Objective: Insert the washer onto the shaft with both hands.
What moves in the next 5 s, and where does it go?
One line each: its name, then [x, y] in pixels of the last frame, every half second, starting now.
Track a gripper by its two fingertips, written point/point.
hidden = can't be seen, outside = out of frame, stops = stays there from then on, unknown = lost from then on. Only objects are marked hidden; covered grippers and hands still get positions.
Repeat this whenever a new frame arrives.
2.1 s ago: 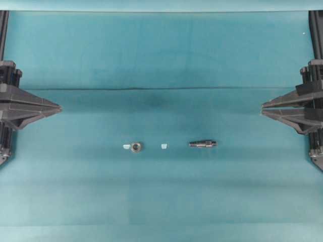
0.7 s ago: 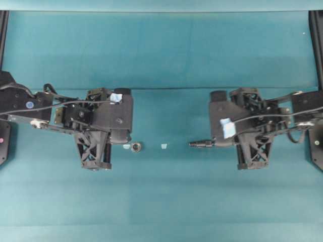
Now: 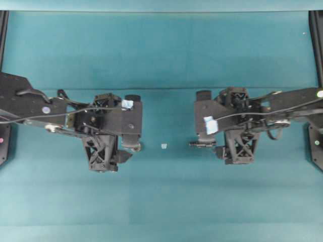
robot's left gripper: [136, 128]/[134, 159] [135, 131]/[133, 162] [137, 133]/[135, 162] [139, 133]/[138, 162] [140, 132]/[139, 161] [141, 133]/[140, 161] [141, 133]/[140, 161] [141, 133]/[140, 161] [141, 133]/[140, 161] [141, 142]/[140, 154] [141, 143]/[140, 155]
robot's right gripper: [214, 148]/[212, 120] [208, 153]/[207, 121] [208, 155]/[208, 124] [208, 155]/[207, 125] [207, 155]/[207, 125] [209, 156]/[208, 126] [208, 156]/[208, 127] [207, 155]/[207, 126] [207, 153]/[207, 128] [207, 147]/[207, 136] [207, 144]/[207, 139]

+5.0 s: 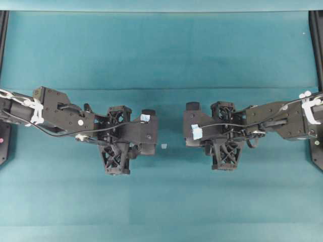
metal washer: [135, 146] [135, 146] [135, 146] [139, 145] [142, 145] [146, 143] [152, 141] [158, 141] [164, 143] [169, 145] [175, 146]
dark metal shaft: [203, 143] [203, 143] [203, 143] [201, 143] [199, 142] [198, 142] [197, 143] [195, 144] [193, 146] [191, 147] [190, 148]
robot's left gripper: [141, 143]/[140, 155] [141, 143]/[140, 155] [141, 143]/[140, 155] [143, 142]/[143, 155] [146, 139]/[146, 152] [152, 135]/[151, 148] [155, 134]/[155, 147] [159, 132]/[158, 145] [162, 133]/[163, 146] [171, 138]/[171, 152] [176, 139]/[176, 152]
robot's right gripper: [207, 144]/[207, 139] [207, 143]/[207, 140] [207, 143]/[207, 140] [206, 140]/[206, 137] [203, 138]/[203, 135] [200, 144]/[200, 141] [200, 145]/[200, 142] [198, 144]/[198, 141] [195, 146]/[195, 143] [194, 149]/[194, 146] [193, 149]/[193, 145]

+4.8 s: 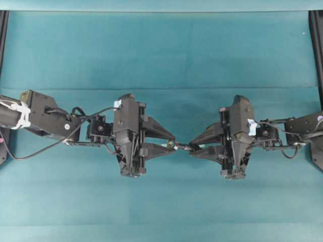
metal washer: [173, 145] [178, 146] [180, 147] [181, 148] [182, 149] [185, 150] [184, 150] [182, 149] [181, 148] [184, 144] [185, 143]
dark metal shaft: [190, 148] [190, 148] [188, 148] [187, 149] [185, 149] [186, 150] [185, 150] [184, 149] [182, 148] [185, 144] [186, 143]
robot's left gripper: [174, 138]/[174, 152] [180, 140]/[180, 153] [181, 141]/[181, 155] [183, 143]/[183, 156] [183, 144]/[183, 157] [187, 145]/[187, 159] [187, 144]/[188, 158] [187, 133]/[188, 156] [188, 129]/[189, 160] [167, 119]/[167, 151] [148, 123]/[148, 154]

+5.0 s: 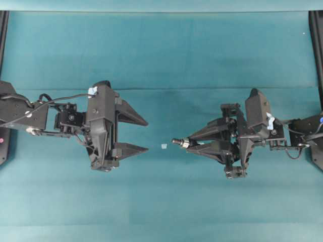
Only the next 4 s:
robot's left gripper: [148, 124]/[148, 154] [138, 128]/[138, 158] [129, 129]/[128, 159] stops

